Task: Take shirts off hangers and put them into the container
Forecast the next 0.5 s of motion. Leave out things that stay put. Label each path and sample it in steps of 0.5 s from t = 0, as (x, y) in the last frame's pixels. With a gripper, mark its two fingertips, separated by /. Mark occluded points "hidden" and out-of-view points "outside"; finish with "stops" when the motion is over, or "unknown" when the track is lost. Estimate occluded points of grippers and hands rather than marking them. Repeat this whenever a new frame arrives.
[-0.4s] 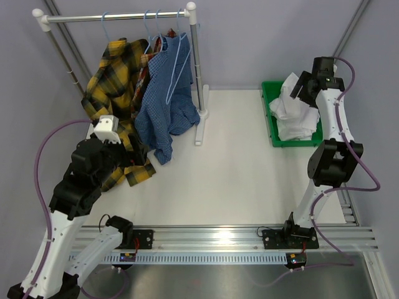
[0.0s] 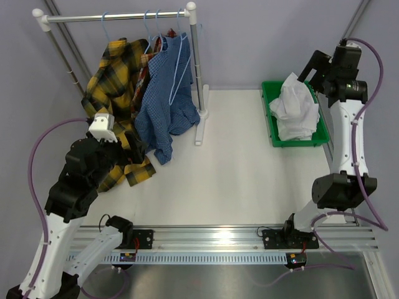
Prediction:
robot's left gripper: (122, 142)/(146, 143) (109, 127)/(136, 129)
robot's right gripper: (301, 77)/(323, 87) (326, 64)/(357, 71)

